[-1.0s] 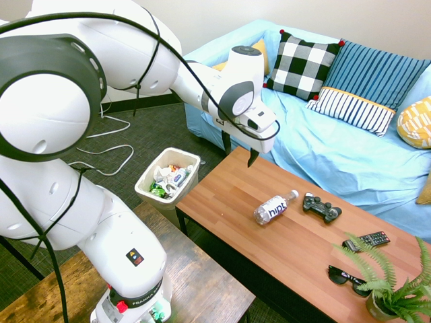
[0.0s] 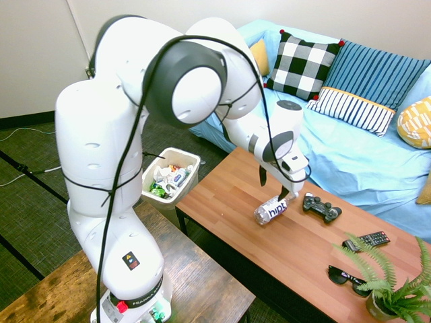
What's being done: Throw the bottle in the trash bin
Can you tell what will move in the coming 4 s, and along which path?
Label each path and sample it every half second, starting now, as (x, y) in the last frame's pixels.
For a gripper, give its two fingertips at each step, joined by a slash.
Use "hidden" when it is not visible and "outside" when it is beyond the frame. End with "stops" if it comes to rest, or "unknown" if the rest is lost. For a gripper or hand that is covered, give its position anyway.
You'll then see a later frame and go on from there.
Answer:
clear plastic water bottle: (275, 207) (276, 209) (277, 210) (275, 208) (266, 192) (215, 162) (175, 153) (170, 161) (176, 173)
gripper: (280, 199)/(265, 185) (282, 215)/(269, 201) (283, 219)/(270, 206) (281, 219)/(269, 206) (275, 204)/(268, 197) (221, 157)/(213, 153) (176, 154)/(169, 152) stops

